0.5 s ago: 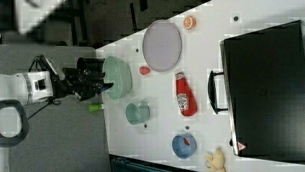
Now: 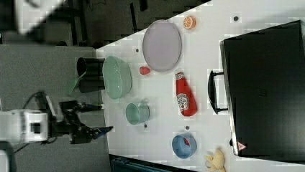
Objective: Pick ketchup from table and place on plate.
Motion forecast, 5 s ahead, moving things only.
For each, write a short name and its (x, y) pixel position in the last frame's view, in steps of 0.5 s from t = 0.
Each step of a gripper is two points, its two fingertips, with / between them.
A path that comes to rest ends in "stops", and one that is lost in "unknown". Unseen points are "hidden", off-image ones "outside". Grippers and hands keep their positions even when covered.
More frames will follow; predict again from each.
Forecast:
red ketchup bottle: (185, 96) (185, 96) (185, 96) (185, 96) (185, 96) (185, 96) (182, 93) (175, 88) (155, 73) (135, 59) (145, 55)
robot gripper: (102, 107)/(113, 128) (124, 102)/(133, 116) (146, 97)/(152, 105) (167, 92)/(172, 94) (180, 94)/(185, 96) (189, 95)/(194, 99) (186, 94)/(191, 97) (178, 89)/(183, 92) (157, 76)/(163, 78) (136, 62)/(143, 64) (145, 54)/(151, 57)

